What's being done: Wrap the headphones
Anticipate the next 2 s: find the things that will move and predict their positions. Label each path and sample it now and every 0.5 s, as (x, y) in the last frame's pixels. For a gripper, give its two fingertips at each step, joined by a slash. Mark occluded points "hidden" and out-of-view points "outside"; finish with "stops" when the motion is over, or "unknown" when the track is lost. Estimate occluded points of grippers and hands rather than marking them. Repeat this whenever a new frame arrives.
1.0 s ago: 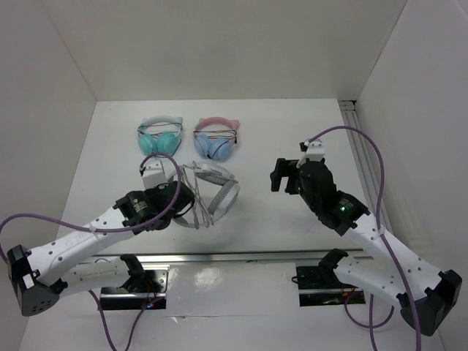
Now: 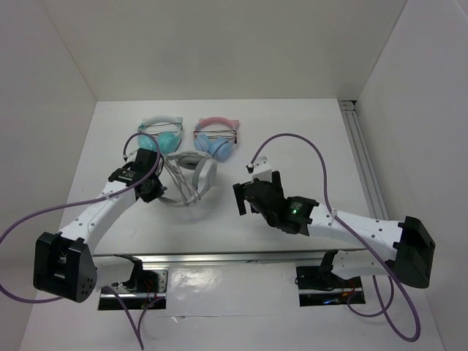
white-grey headphones with cable: (187, 178) (172, 184) (164, 187) stops
robot's left gripper: (158, 195)/(159, 195) (148, 209)/(149, 208) (141, 211)/(141, 211) (136, 217)/(145, 205) (129, 220)/(145, 199)

